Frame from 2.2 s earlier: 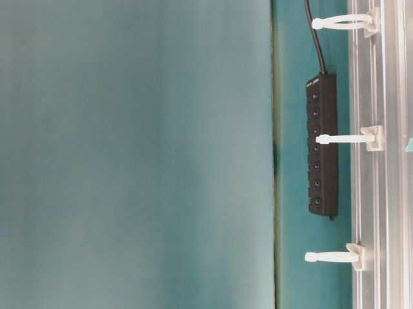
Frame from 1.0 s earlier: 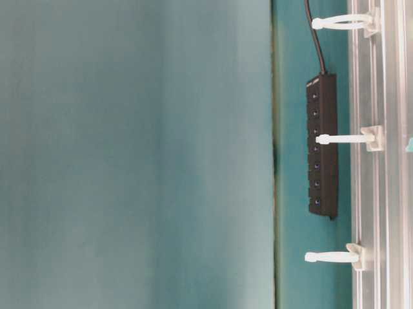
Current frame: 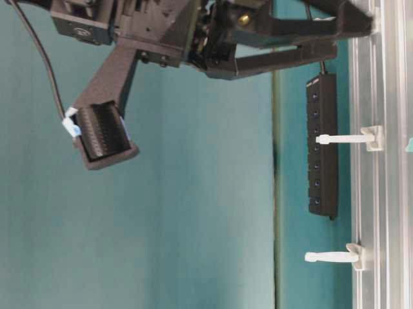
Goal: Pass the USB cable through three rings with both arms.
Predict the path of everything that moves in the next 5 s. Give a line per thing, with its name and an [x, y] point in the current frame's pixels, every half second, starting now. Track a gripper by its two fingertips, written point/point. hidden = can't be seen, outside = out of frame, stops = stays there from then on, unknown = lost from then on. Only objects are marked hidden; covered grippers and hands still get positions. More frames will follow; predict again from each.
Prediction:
right gripper: [374, 24]/[337, 50] [412, 32]/[369, 66] [412, 61]/[394, 81] [412, 42]/[409, 61] [412, 37]/[405, 62] [412, 33]/[402, 63] [412, 29]/[402, 63] [412, 29]/[412, 61] stops

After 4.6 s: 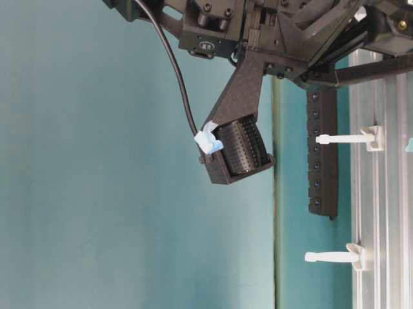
black USB cable: hidden hidden hidden hidden hidden hidden [379, 62] [326, 38] [273, 13] [279, 4] [311, 6]
right gripper: [412, 30]/[412, 60] [412, 30]/[412, 60] [412, 38]/[412, 58] [412, 50]/[412, 55] [412, 57]/[412, 60] [412, 54]/[412, 58] [396, 26]/[392, 31] outside outside outside outside

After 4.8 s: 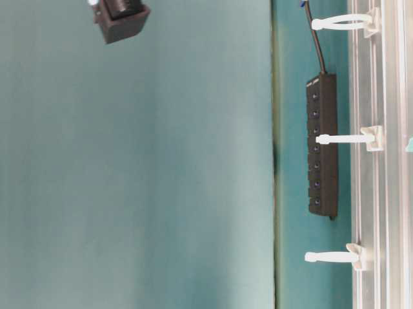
black USB cable: [302, 3] [322, 9] [343, 14] [350, 21] [355, 28] [354, 31] [351, 33] [348, 35] [347, 36] stops
right gripper: outside outside outside outside outside [370, 0]/[365, 0] [370, 0]/[364, 0] [368, 1]/[363, 4] [368, 2]/[363, 7] stops
left gripper: outside outside outside outside [164, 240]/[155, 236] [214, 174]/[204, 167] [276, 96]/[268, 92] [322, 70]/[312, 66] [346, 47]/[331, 47] [357, 31]/[336, 38] [364, 33]/[340, 42]

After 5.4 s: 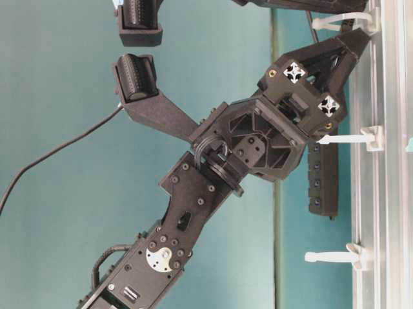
black USB cable: [345, 37] [346, 38] [346, 38] [338, 46] [328, 57] [323, 57] [324, 58] [322, 58] [318, 58] [314, 58] [322, 58]
right gripper: [368, 4]/[362, 9] [377, 2]/[357, 6] [387, 1]/[351, 4] [368, 0]/[327, 6] [339, 15]/[301, 28] [333, 42]/[304, 55] [330, 56]/[317, 65] [333, 60]/[320, 67] [341, 56]/[317, 66] [349, 53]/[315, 65] [353, 56]/[330, 65]
left gripper: [367, 33]/[341, 42] [366, 36]/[346, 41] [365, 40]/[352, 41] [350, 60]/[343, 56] [336, 82]/[329, 78] [330, 83]/[324, 79] [328, 83]/[322, 78] [324, 81]/[318, 77] [319, 79]/[312, 75] [313, 77]/[307, 74] [313, 89]/[305, 86]

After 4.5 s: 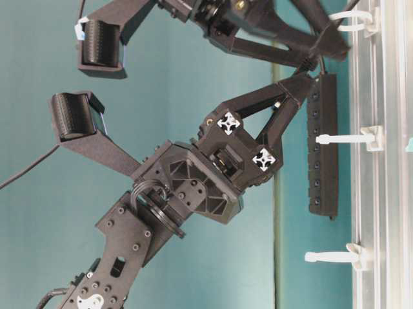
black USB cable: [314, 58] [322, 58] [331, 59] [345, 66] [351, 76] [350, 88] [349, 90] [348, 91] [349, 91] [350, 92] [349, 96]
right gripper: [348, 53]/[315, 65] [353, 55]/[330, 65] [357, 58]/[345, 65] [368, 65]/[360, 71] [374, 83]/[365, 89] [372, 106]/[364, 111] [372, 110]/[364, 116] [371, 113]/[363, 119] [371, 113]/[364, 119] [375, 111]/[361, 118] [389, 107]/[350, 116]
left gripper: [313, 77]/[307, 73] [313, 89]/[305, 86] [314, 100]/[304, 99] [288, 168]/[275, 165] [280, 213]/[265, 208] [294, 222]/[275, 216] [332, 184]/[310, 184] [358, 162]/[334, 165] [362, 158]/[343, 159] [361, 155]/[352, 153] [364, 164]/[356, 161]

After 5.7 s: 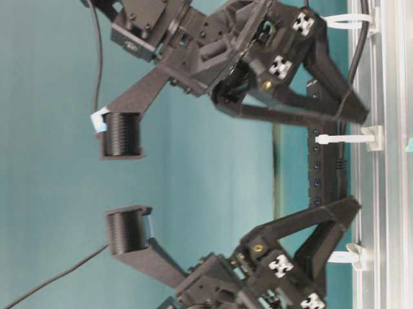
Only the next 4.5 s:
black USB cable: [344, 119] [338, 126] [338, 127] [340, 128] [343, 129] [347, 130] [355, 130] [354, 137] [354, 143] [354, 148]
right gripper: [368, 117]/[328, 124] [345, 164]/[300, 163] [342, 173]/[308, 172] [337, 183]/[312, 184] [331, 194]/[316, 196] [331, 202]/[324, 206] [349, 204]/[343, 209] [351, 218]/[345, 223] [353, 232]/[347, 237] [355, 244]/[349, 248]
left gripper: [358, 201]/[351, 198] [328, 205]/[321, 201] [318, 210]/[311, 183] [304, 228]/[295, 204] [289, 249]/[277, 233] [277, 265]/[263, 256] outside outside outside outside

